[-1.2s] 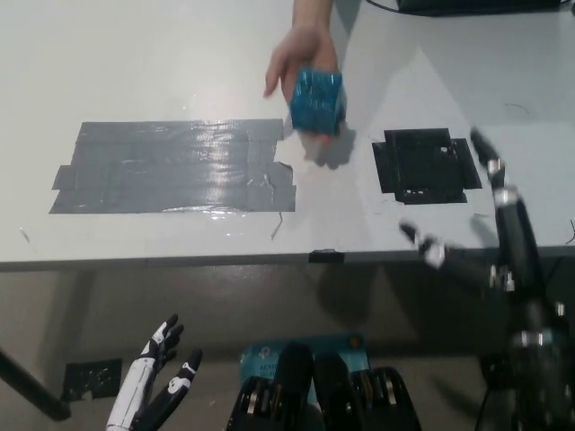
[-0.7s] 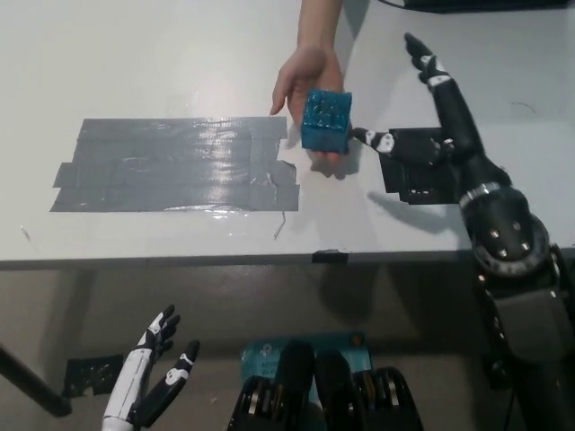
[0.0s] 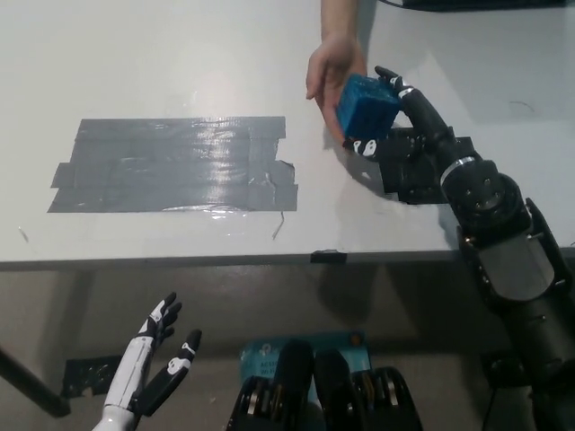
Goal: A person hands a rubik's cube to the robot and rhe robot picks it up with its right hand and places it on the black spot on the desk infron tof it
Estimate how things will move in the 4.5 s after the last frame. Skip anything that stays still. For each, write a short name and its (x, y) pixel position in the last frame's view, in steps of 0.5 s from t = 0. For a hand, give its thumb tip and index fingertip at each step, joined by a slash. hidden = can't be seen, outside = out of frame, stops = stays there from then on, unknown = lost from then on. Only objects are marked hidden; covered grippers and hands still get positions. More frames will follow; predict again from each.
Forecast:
blue rubik's cube: (367, 108) (367, 105) (365, 98) (385, 86) (449, 63) (430, 128) (400, 142) (400, 142) (398, 143) (394, 144)
left robot hand: (197, 331)/(173, 294) (201, 330)/(177, 290) (203, 328)/(180, 288) (202, 324)/(181, 284) (203, 325)/(181, 285) (203, 323)/(181, 284) (203, 317)/(181, 278) (203, 318)/(181, 279) (195, 326)/(183, 291) (188, 333)/(188, 301)
right robot hand: (346, 143)/(376, 68) (343, 139)/(372, 65) (344, 130)/(369, 64) (365, 117)/(389, 51) (424, 90)/(456, 31) (412, 152)/(439, 103) (410, 150)/(441, 63) (418, 126)/(467, 22) (417, 244)/(457, 132) (403, 339)/(442, 252)
human hand: (308, 98)/(342, 145) (314, 87)/(341, 151) (313, 76)/(338, 142) (317, 63)/(342, 133) outside outside outside outside outside outside

